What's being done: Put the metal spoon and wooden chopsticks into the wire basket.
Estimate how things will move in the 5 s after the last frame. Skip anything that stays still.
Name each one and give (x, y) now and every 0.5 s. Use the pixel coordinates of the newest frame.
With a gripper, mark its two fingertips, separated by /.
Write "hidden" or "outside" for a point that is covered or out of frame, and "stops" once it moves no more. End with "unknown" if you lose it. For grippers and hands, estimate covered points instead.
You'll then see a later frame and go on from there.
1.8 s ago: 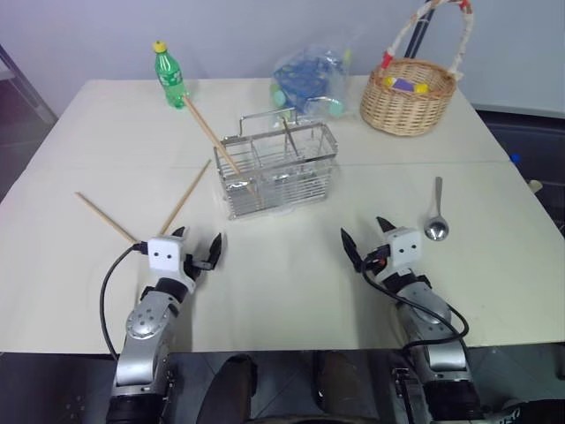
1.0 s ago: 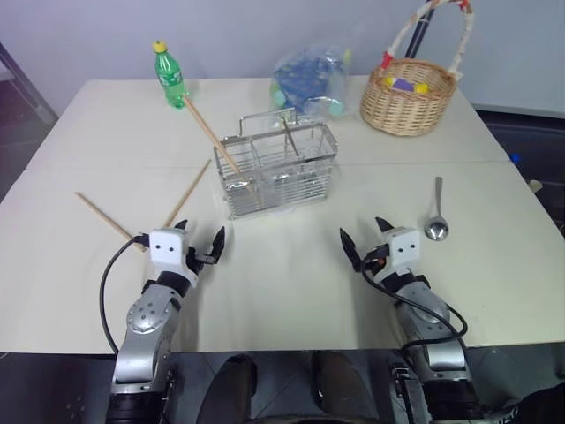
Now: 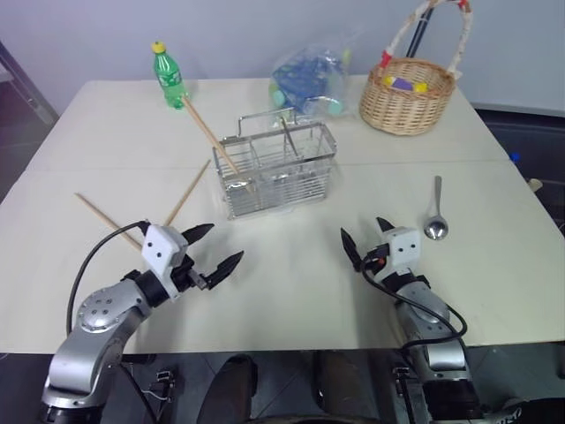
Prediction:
metal spoon: (437, 209) (437, 209) (437, 209) (437, 209) (437, 209) (436, 192) (435, 150) (433, 108) (388, 74) (333, 67) (307, 75)
left gripper: (215, 224)/(245, 251) (250, 206)/(275, 247) (242, 218)/(266, 257) (237, 224)/(262, 263) (233, 230)/(258, 268) (231, 231)/(257, 269) (231, 226)/(257, 264) (231, 221)/(257, 259) (222, 211)/(251, 246) (212, 206)/(244, 239) (207, 207)/(241, 238)
right gripper: (341, 227)/(376, 216) (344, 227)/(380, 216) (387, 184)/(426, 179) (400, 191)/(439, 187) (414, 198)/(451, 195) (426, 188)/(447, 187) (427, 148)/(442, 147) (428, 109)/(437, 108) (383, 67)/(391, 66) (327, 60)/(337, 60) (301, 79)/(310, 79)

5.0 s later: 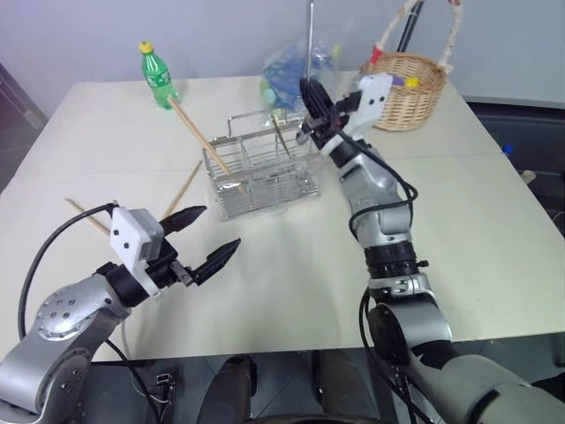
metal spoon: (307, 75) (303, 85) (298, 125) (297, 148) (301, 148) stops
left gripper: (207, 207)/(241, 238) (205, 202)/(240, 232) (198, 203)/(234, 231) (186, 205)/(223, 228) (172, 219)/(208, 233) (162, 230)/(198, 239) (141, 209)/(181, 214) (131, 188)/(175, 190) (144, 203)/(181, 207) (150, 201)/(181, 207) (164, 197)/(178, 200)
right gripper: (301, 79)/(310, 79) (294, 83)/(305, 80) (305, 72)/(337, 61) (326, 102)/(367, 82) (339, 191)/(370, 156) (316, 251)/(337, 205) (304, 250)/(325, 207) (291, 248)/(314, 208) (292, 245)/(318, 208) stops

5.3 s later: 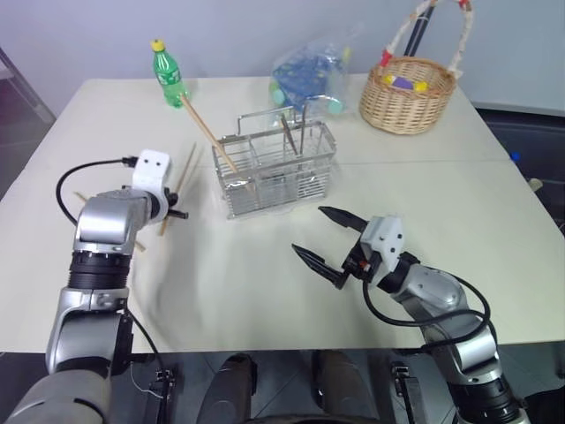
wooden chopstick: (177, 189) (136, 72) (153, 13) (230, 67) (239, 81) (237, 105) (235, 136) (230, 138) stops
left gripper: (172, 194)/(177, 196) (134, 95)/(139, 96) (149, 1)/(154, 4) (230, 82)/(236, 85) (238, 105)/(243, 108) (231, 113)/(247, 119) (197, 113)/(234, 123) (129, 116)/(178, 123) (90, 167)/(136, 166) (91, 214)/(124, 200) (98, 231)/(125, 216)
right gripper: (291, 244)/(318, 208) (299, 245)/(326, 208) (305, 246)/(331, 209) (298, 246)/(325, 208) (297, 245)/(324, 208) (296, 245)/(323, 208) (293, 245)/(318, 206) (289, 247)/(311, 203) (286, 251)/(305, 203) (288, 253)/(306, 208) (290, 249)/(312, 208)

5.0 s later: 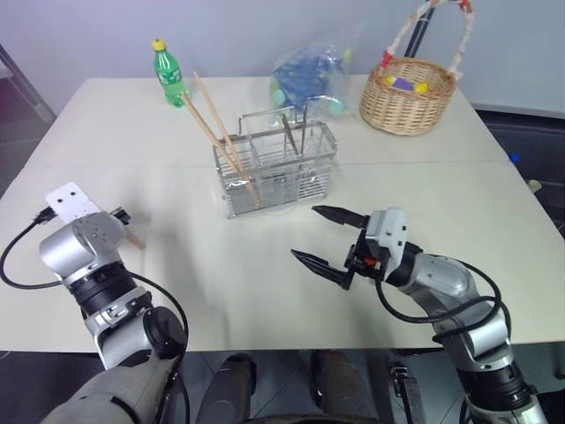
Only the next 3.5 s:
wooden chopstick: (110, 222) (107, 222) (103, 215) (106, 146) (161, 29) (196, 53) (231, 76) (251, 97)
left gripper: (98, 231)/(125, 216) (101, 227)/(117, 217) (100, 216)/(106, 213) (103, 144)/(109, 142) (156, 8)/(163, 10) (192, 49)/(199, 50) (229, 89)/(235, 91) (236, 107)/(248, 110)
right gripper: (290, 249)/(312, 208) (290, 247)/(313, 207) (291, 246)/(314, 207) (298, 244)/(321, 204) (308, 235)/(335, 196) (305, 231)/(335, 193) (303, 226)/(334, 190) (301, 224)/(333, 189)

